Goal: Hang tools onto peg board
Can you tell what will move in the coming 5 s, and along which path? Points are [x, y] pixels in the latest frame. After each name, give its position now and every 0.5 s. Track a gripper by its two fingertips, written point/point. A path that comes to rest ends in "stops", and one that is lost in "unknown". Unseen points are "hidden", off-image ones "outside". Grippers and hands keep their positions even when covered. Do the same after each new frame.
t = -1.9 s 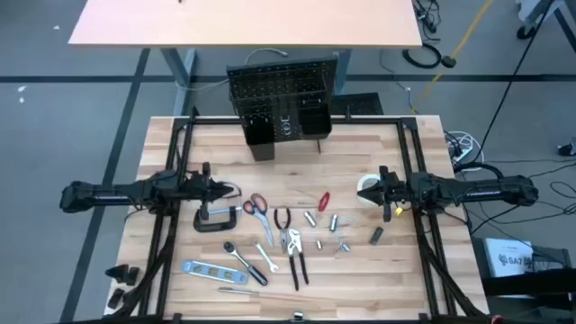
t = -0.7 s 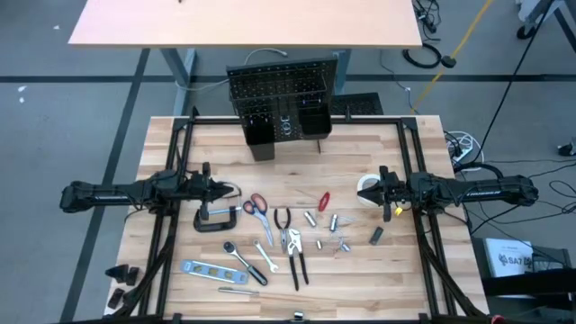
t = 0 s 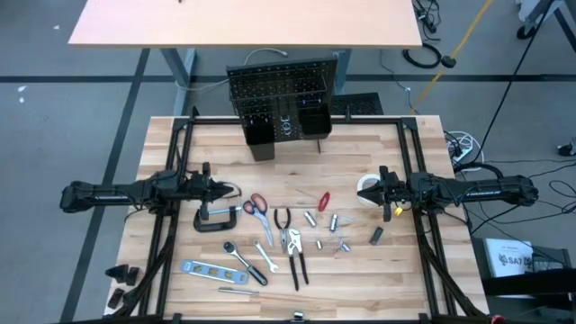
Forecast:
robot's left gripper: [234, 190]/[234, 190] [234, 190]/[234, 190] [234, 190]/[234, 190] [234, 190]/[234, 190] [234, 190]/[234, 190] [234, 190]/[234, 190] [231, 180]/[231, 180] [227, 172]/[227, 172] [235, 181]/[235, 181] [236, 178]/[236, 178] [242, 190]/[242, 190]
robot's right gripper: [357, 194]/[357, 194] [357, 194]/[357, 194] [357, 194]/[357, 194] [357, 188]/[357, 188] [357, 185]/[357, 185] [357, 184]/[357, 183] [359, 170]/[361, 162] [345, 179]/[346, 169] [333, 204]/[333, 195] [322, 203]/[323, 194] [313, 203]/[318, 195]

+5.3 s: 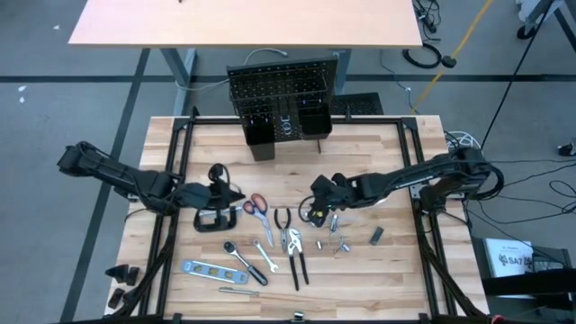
long silver socket: [311, 219] hidden hidden hidden hidden hidden [316, 171] [322, 140] [314, 123] stops
robot's left gripper: [246, 197]/[246, 197] [245, 177]/[247, 184] [249, 180]/[251, 188] [250, 182]/[252, 190] [250, 182]/[252, 190] [253, 180]/[255, 188] [260, 173]/[262, 181] [260, 159]/[263, 168] [259, 152]/[263, 161] [260, 154]/[263, 163] [260, 165]/[263, 173]
robot's right gripper: [310, 206]/[315, 199] [308, 216]/[313, 208] [309, 219]/[314, 212] [308, 224]/[313, 217] [309, 222]/[312, 219] [306, 213]/[309, 209] [315, 181]/[317, 177] [321, 141]/[324, 138] [313, 128]/[316, 124] [314, 120]/[318, 117] [313, 124]/[322, 114]

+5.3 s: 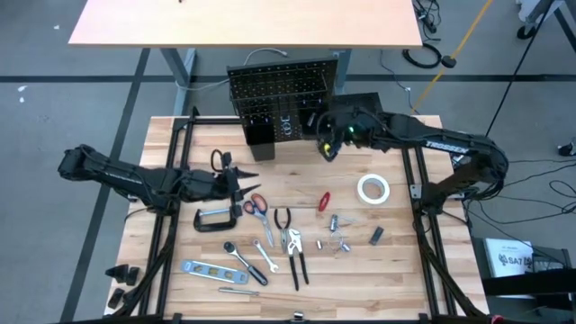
long silver socket: [334, 222] [334, 222] [334, 222] [334, 222] hidden hidden hidden hidden hidden [318, 145] [317, 139]
robot's left gripper: [259, 178]/[261, 186] [248, 180]/[249, 188] stops
robot's right gripper: [321, 138]/[329, 128] [326, 190]/[332, 179] [331, 212]/[339, 204] [325, 202]/[334, 196] [331, 207]/[341, 205] [328, 219]/[339, 216] [331, 225]/[341, 221] [331, 226]/[335, 224] [326, 212]/[330, 208] [321, 161]/[324, 158] [318, 135]/[321, 132]

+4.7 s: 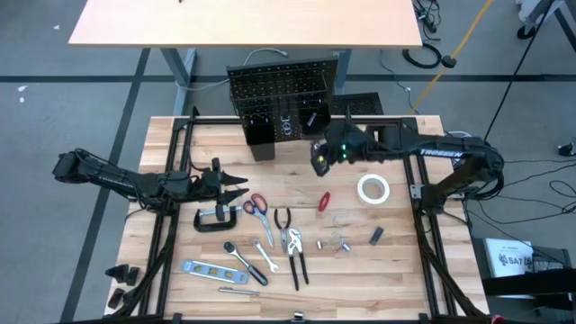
long silver socket: [318, 145] [317, 136] [316, 126] [315, 117] stops
robot's right gripper: [314, 150]/[318, 147] [316, 127]/[320, 125] [317, 121]/[321, 119] [316, 121]/[320, 119] [313, 123]/[324, 117] [323, 148]/[332, 140] [329, 215]/[336, 204] [318, 236]/[327, 231] [316, 244]/[325, 238] [314, 247]/[323, 241] [320, 246]/[323, 243]

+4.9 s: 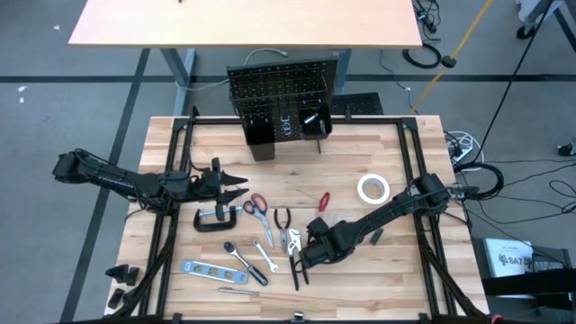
robot's left gripper: [248, 181]/[249, 189] [248, 181]/[249, 189] [248, 181]/[249, 189] [248, 181]/[249, 189] [248, 181]/[249, 189] [248, 181]/[249, 189] [248, 181]/[249, 189] [248, 181]/[249, 189] [249, 190]/[249, 198] [266, 219]/[265, 228] [275, 231]/[273, 240]
robot's right gripper: [318, 247]/[323, 243] [318, 234]/[320, 232] [315, 179]/[317, 177] [318, 129]/[320, 128] [320, 120]/[322, 119] [319, 120]/[324, 117] [320, 126]/[326, 123] [322, 161]/[328, 156] [333, 215]/[337, 209] [347, 240]/[351, 234] [347, 247]/[351, 240]

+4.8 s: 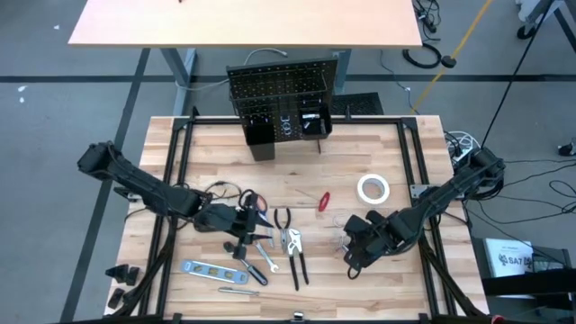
short wide silver socket: [346, 248] hidden hidden hidden hidden hidden hidden hidden hidden [313, 131] [313, 131]
robot's left gripper: [274, 228]/[272, 237] [275, 231]/[273, 240] [275, 230]/[273, 239] [275, 230]/[273, 239] [271, 220]/[270, 229] [260, 202]/[260, 211] [249, 188]/[249, 197] [248, 185]/[249, 194] [248, 185]/[249, 194] [247, 187]/[248, 196] [247, 196]/[247, 204]
robot's right gripper: [347, 246]/[351, 239] [349, 252]/[353, 244] [345, 252]/[350, 243] [349, 247]/[350, 245] [341, 219]/[342, 217] [323, 165]/[325, 162] [322, 131]/[324, 129] [323, 123]/[325, 121] [321, 125]/[327, 119] [327, 146]/[334, 139] [320, 195]/[327, 186]

